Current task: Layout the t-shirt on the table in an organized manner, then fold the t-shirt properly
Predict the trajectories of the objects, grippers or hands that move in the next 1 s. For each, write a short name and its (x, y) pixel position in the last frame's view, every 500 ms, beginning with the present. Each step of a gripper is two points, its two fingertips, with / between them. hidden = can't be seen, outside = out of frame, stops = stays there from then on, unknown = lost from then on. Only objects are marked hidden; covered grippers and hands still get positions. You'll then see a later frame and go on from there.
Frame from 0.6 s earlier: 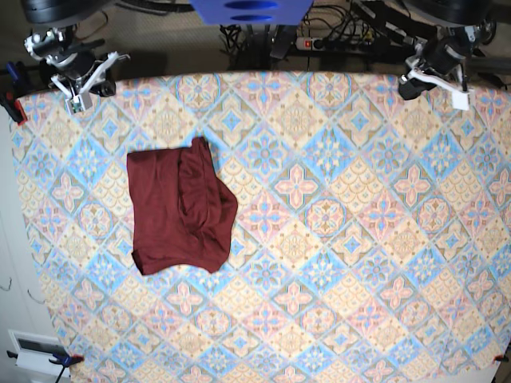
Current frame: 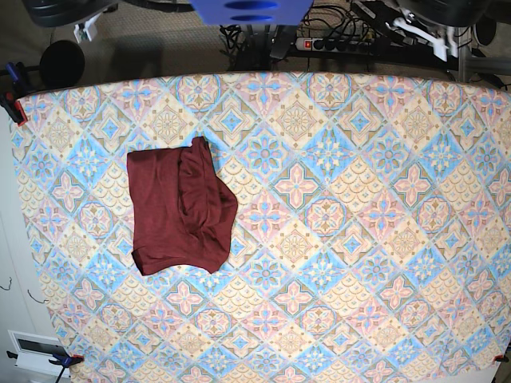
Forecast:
robot's left gripper: (405, 27)/(405, 27) (362, 18)/(361, 18) (330, 23)/(330, 23)
robot's right gripper: outside outside (184, 7)/(183, 7)

